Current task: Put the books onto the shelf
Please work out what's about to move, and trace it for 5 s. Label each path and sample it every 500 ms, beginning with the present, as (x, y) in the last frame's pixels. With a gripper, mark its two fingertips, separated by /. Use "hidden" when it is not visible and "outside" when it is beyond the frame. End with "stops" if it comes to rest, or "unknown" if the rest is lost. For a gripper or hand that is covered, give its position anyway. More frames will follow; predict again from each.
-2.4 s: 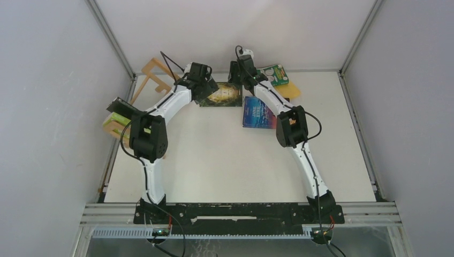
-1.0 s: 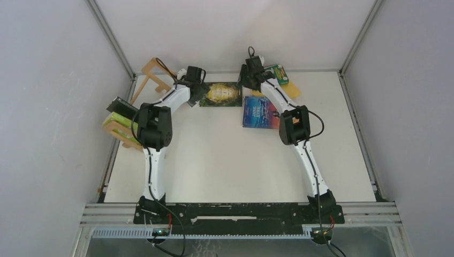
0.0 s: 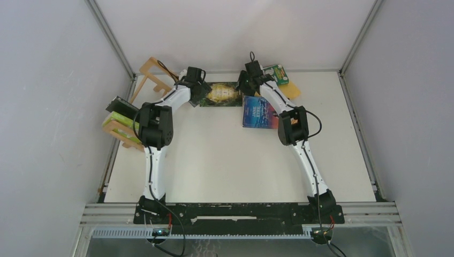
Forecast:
dark green and gold book: (221, 94) (221, 95) (222, 95) (221, 94) (217, 94) (215, 99) (216, 117) (216, 134) (213, 148) stops
robot's left gripper: (199, 103)/(209, 93) (201, 103)/(211, 94) (204, 105)/(215, 96) (203, 110)/(215, 101) (201, 111)/(213, 102) (198, 118)/(211, 110) (196, 131)/(210, 123) (195, 153)/(211, 148) (190, 161)/(206, 156) (199, 152)/(214, 145) (199, 164)/(210, 153)
robot's right gripper: (237, 90)/(245, 94) (236, 90)/(244, 94) (236, 89)/(244, 92) (232, 85)/(240, 88) (228, 83)/(236, 86) (225, 88)/(233, 90) (227, 106)/(235, 107) (229, 129)/(238, 129) (236, 143)/(237, 143) (227, 153)/(227, 153) (229, 148)/(229, 148)

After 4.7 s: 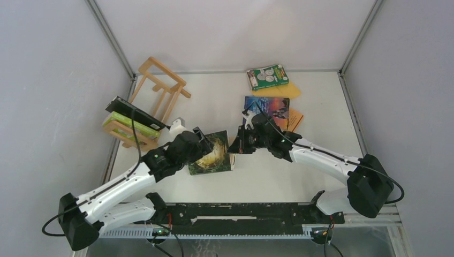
dark green and gold book: (209, 153) (212, 148) (213, 140) (211, 140) (211, 142) (210, 147) (212, 145) (219, 133) (221, 125) stops
robot's left gripper: (198, 152)/(212, 144) (204, 167)/(215, 156) (207, 169)/(216, 155) (206, 165)/(212, 149) (207, 158)/(209, 142) (208, 150)/(209, 146) (209, 150)/(210, 148) (220, 133)/(221, 132) (221, 129)/(223, 128) stops
robot's right gripper: (228, 150)/(228, 150) (231, 146)/(231, 146) (232, 139)/(232, 139) (229, 138)/(229, 138) (228, 146)/(228, 146) (228, 149)/(228, 149) (235, 149)/(238, 151) (240, 148)/(246, 145) (238, 151)/(245, 145) (225, 155)/(233, 146) (219, 155)/(227, 146)

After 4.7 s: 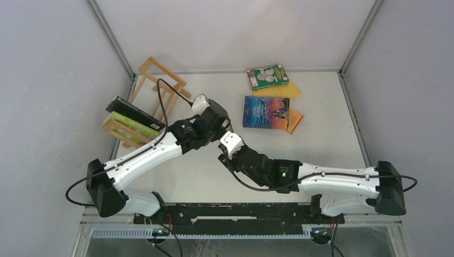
dark green and gold book: (221, 124) (223, 125) (223, 127) (214, 128) (217, 134) (220, 134) (222, 131) (221, 128) (219, 129) (218, 129) (216, 130)
robot's left gripper: (221, 129)/(223, 128) (222, 130)/(224, 129) (222, 129)/(223, 128) (202, 125)/(213, 115) (202, 126)/(212, 115) (210, 124)/(211, 122) (208, 119)/(209, 118) (209, 118)/(211, 117) (210, 119)/(212, 117) (209, 117)/(211, 115) (203, 118)/(208, 113)
robot's right gripper: (222, 155)/(230, 146) (220, 153)/(228, 144) (227, 142)/(228, 141) (227, 145)/(228, 144) (227, 148)/(228, 147) (229, 155)/(234, 148) (227, 158)/(237, 143) (218, 151)/(229, 136) (216, 150)/(225, 136) (219, 146)/(224, 138) (224, 136)/(224, 136)

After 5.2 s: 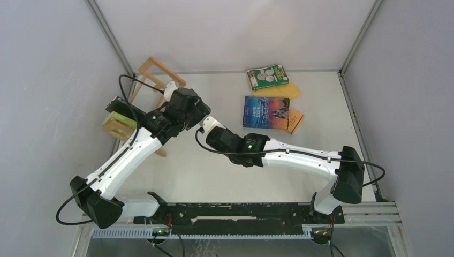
dark green and gold book: (215, 130) (227, 127) (246, 112) (248, 107) (246, 106) (245, 107) (245, 107) (247, 106) (249, 105) (257, 99) (266, 94)
wooden shelf: (148, 107) (148, 107) (148, 107) (148, 107) (148, 107) (148, 107) (148, 107) (151, 107) (160, 107) (174, 109) (186, 111)
black book: (135, 114) (135, 114) (135, 114) (135, 114) (135, 114) (135, 114) (135, 114) (139, 115) (150, 115) (164, 116) (176, 117)
lime green book: (131, 127) (131, 127) (131, 127) (131, 127) (131, 127) (131, 127) (131, 127) (135, 127) (146, 128) (160, 129) (171, 130)
robot's left gripper: (196, 118)/(208, 108) (179, 101)/(195, 91) (176, 99)/(193, 92) (166, 101)/(182, 97) (163, 104)/(178, 100) (167, 106)/(180, 104) (170, 105)/(177, 104) (173, 105)/(180, 104) (183, 105)/(188, 105) (197, 106)/(202, 106) (211, 109)/(214, 109)
robot's right gripper: (228, 140)/(228, 140) (238, 137)/(239, 136) (255, 118)/(255, 118) (255, 114)/(255, 113) (253, 112)/(254, 111) (252, 113)/(252, 113) (252, 113)/(252, 113) (254, 111)/(255, 111) (255, 111)/(256, 111) (263, 105)/(264, 105) (273, 102)/(273, 102)

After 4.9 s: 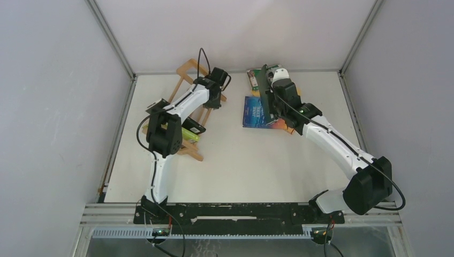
dark green and gold book: (266, 94) (269, 91) (270, 89) (270, 87) (260, 79) (232, 84) (204, 90) (189, 100) (185, 106) (185, 109) (185, 111)
robot's left gripper: (210, 108)/(214, 108) (214, 113)/(218, 113) (213, 115)/(225, 116) (214, 106)/(227, 106) (201, 85)/(216, 83) (165, 82)/(182, 74) (142, 90)/(157, 78) (140, 86)/(154, 73) (141, 88)/(155, 75) stops
robot's right gripper: (272, 102)/(273, 102) (276, 99)/(276, 99) (276, 98)/(276, 98) (277, 96)/(278, 96) (268, 90)/(268, 89) (237, 86)/(238, 86) (214, 98)/(214, 98) (200, 108)/(200, 108) (193, 113)/(193, 113) (192, 117)/(192, 116) (192, 119)/(192, 119)

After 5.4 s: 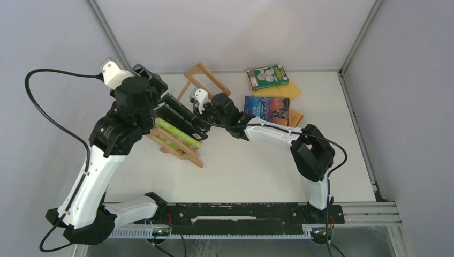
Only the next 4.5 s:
dark green and gold book: (185, 113) (184, 119) (184, 119) (184, 119) (184, 119) (184, 119) (184, 120) (183, 121) (180, 125) (179, 125)
robot's left gripper: (143, 88)/(157, 75) (145, 89)/(159, 77) (146, 89)/(160, 77) (147, 89)/(162, 76) (152, 103)/(166, 91) (160, 124)/(172, 115) (171, 130)/(181, 122) (173, 131)/(182, 124) (170, 138)/(180, 130) (160, 132)/(171, 123)
robot's right gripper: (192, 120)/(192, 120) (189, 124)/(191, 120) (190, 122)/(193, 118) (192, 114)/(194, 110) (193, 94)/(193, 94) (188, 109)/(188, 109) (183, 123)/(183, 123) (181, 128)/(181, 128) (180, 130)/(180, 130) (183, 126)/(183, 126)

